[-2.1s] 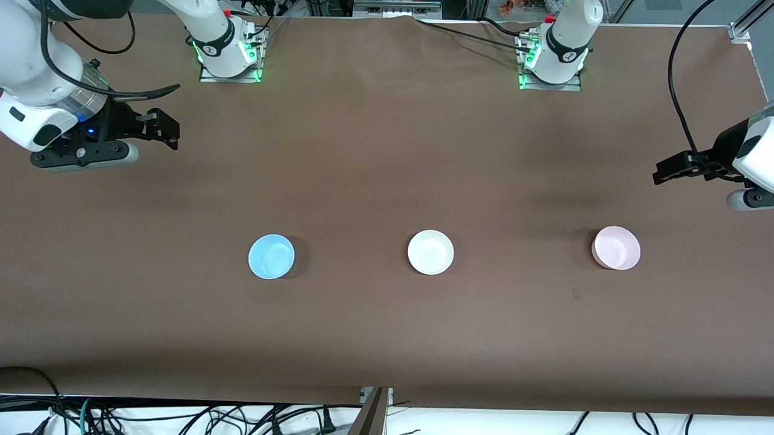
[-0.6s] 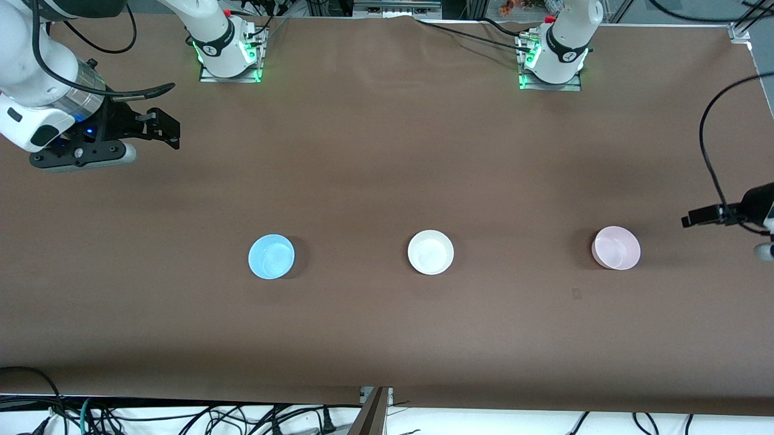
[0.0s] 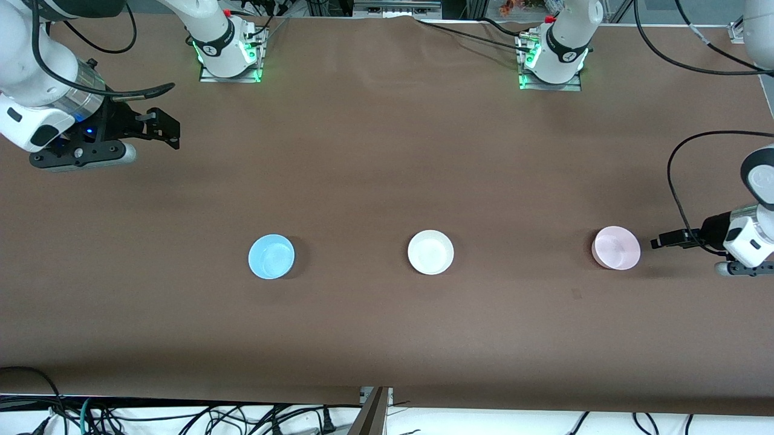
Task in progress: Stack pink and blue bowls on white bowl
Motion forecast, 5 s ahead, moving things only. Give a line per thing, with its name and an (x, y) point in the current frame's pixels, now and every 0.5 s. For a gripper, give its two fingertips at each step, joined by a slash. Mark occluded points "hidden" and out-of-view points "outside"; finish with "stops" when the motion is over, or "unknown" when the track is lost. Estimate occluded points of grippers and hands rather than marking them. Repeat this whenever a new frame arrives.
pink bowl: (616, 248) (616, 248) (615, 248) (611, 249) (587, 252) (476, 243) (432, 244) stops
robot's left gripper: (653, 245)/(682, 245) (631, 249)/(655, 247) (626, 249)/(644, 248) (633, 248)/(634, 248) (607, 251)/(608, 251) (496, 243)/(497, 243) (450, 243)/(450, 243) (450, 244)/(450, 244) (451, 245)/(451, 245) stops
robot's right gripper: (128, 151)/(176, 146) (128, 151)/(176, 146) (128, 151)/(176, 146) (128, 151)/(176, 146) (129, 151)/(177, 145) (129, 151)/(177, 145) (122, 157)/(171, 152) (139, 176)/(185, 171) (187, 216)/(227, 209) (210, 234)/(249, 228) (222, 246)/(258, 240)

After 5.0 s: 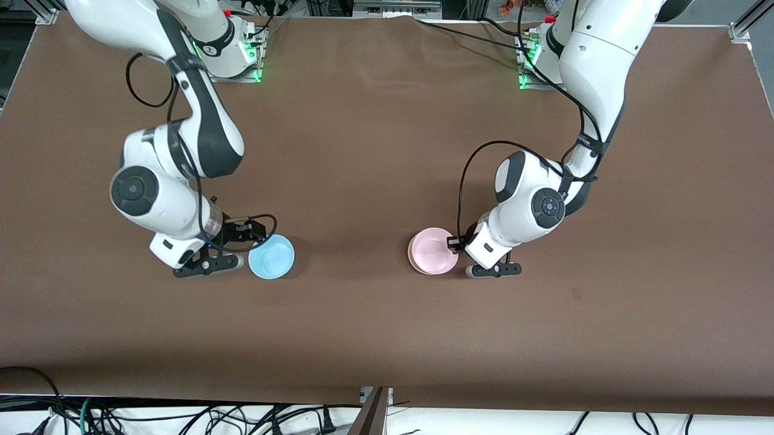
blue bowl: (271, 256) (271, 256) (271, 256) (274, 256) (321, 250) (402, 236) (431, 243) stops
robot's left gripper: (453, 250)/(454, 250) (446, 254)/(461, 252) (484, 260)/(515, 254) (616, 207)/(658, 200) (655, 175)/(702, 166) (664, 178)/(712, 171) (665, 187)/(713, 181) (664, 190)/(711, 183) (659, 192)/(707, 186) stops
robot's right gripper: (222, 248)/(259, 241) (234, 267)/(267, 261) (243, 267)/(261, 264) (251, 261)/(253, 261) (295, 252)/(296, 252) (387, 232)/(388, 232) (408, 242)/(409, 242) stops

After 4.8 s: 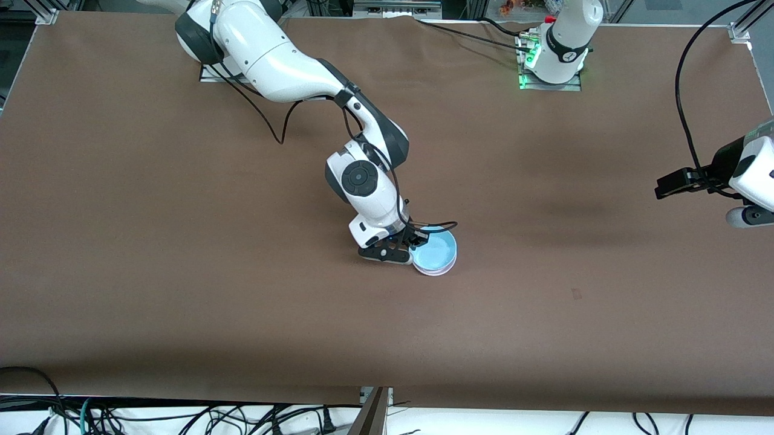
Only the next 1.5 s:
robot's right gripper: (412, 247)/(413, 247) (411, 246)/(414, 246) (401, 243)/(423, 246) (360, 245)/(396, 251)

